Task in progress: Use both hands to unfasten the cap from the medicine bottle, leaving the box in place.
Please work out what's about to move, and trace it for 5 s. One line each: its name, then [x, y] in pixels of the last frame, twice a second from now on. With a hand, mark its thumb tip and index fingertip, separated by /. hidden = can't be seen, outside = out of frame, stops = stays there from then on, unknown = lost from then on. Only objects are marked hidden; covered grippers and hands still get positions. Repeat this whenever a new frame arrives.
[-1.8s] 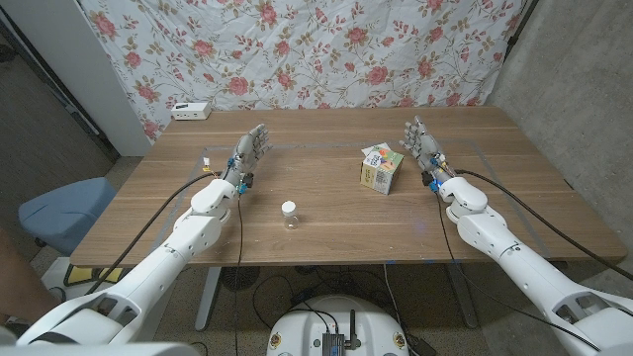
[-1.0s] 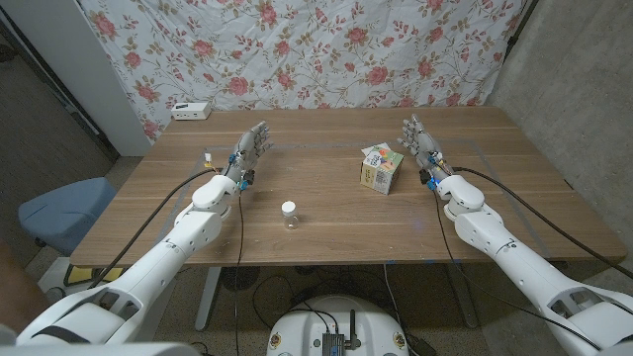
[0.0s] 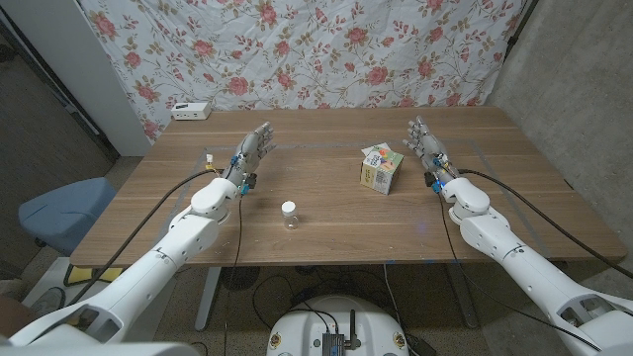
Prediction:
left robot hand: [271, 130]/[268, 123] [271, 134]/[268, 128] [270, 138]/[267, 132] [271, 147]/[264, 136] [273, 163]/[259, 142] [275, 177]/[255, 149] [279, 188]/[253, 156] [284, 198]/[255, 163] [290, 205]/[258, 169] [293, 211]/[260, 175] [294, 215]/[261, 179]
right robot hand: [410, 123]/[418, 117] [412, 121]/[420, 116] [414, 120]/[423, 115] [416, 120]/[424, 115] [417, 120]/[425, 116] [418, 120]/[426, 117] [420, 121]/[428, 117] [422, 122]/[430, 119] [425, 122]/[432, 120] stops

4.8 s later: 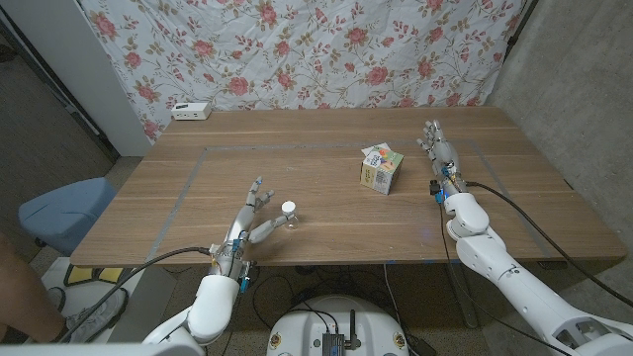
clear medicine bottle with white cap: [290, 215] [290, 215] [290, 215] [290, 215] [290, 215] [290, 215] [292, 217] [293, 216] [293, 213] [294, 207] [298, 201]
left robot hand: [294, 215]/[260, 178] [295, 217]/[262, 180] [296, 219]/[264, 183] [297, 222]/[268, 186] [297, 223]/[272, 189] [298, 222]/[277, 190] [299, 222]/[280, 192] [300, 221]/[281, 192] [300, 218]/[282, 190] [302, 212]/[283, 184] [306, 206]/[287, 178]

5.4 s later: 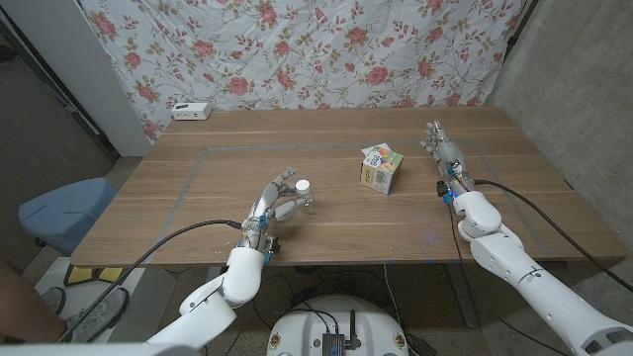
clear medicine bottle with white cap: [305, 194] [311, 184] [315, 177] [318, 172] [325, 169] [328, 167] [329, 165] [331, 163] [334, 162] [336, 160] [339, 158]
left robot hand: [312, 200]/[294, 171] [316, 189]/[300, 162] [321, 182]/[304, 155] [324, 176]/[309, 150] [330, 173]/[315, 148] [334, 171]/[319, 146] [335, 169]/[321, 144] [337, 167]/[324, 142] [340, 165]/[326, 140] [342, 164]/[331, 138] [345, 162]/[334, 135]
right robot hand: [428, 125]/[436, 122] [427, 122]/[433, 118] [422, 117]/[426, 115] [413, 114]/[415, 112] [401, 112]/[404, 110] [386, 114]/[389, 107] [374, 120]/[378, 108] [363, 128]/[366, 110] [356, 134]/[359, 115] [351, 140]/[355, 121] [349, 143]/[353, 125]

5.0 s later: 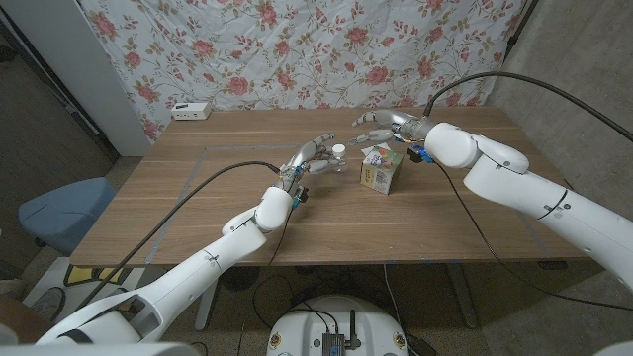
left robot hand: [345, 162]/[333, 135] [349, 160]/[338, 133] [351, 159]/[342, 132] [353, 158]/[345, 131] [355, 157]/[348, 130] stops

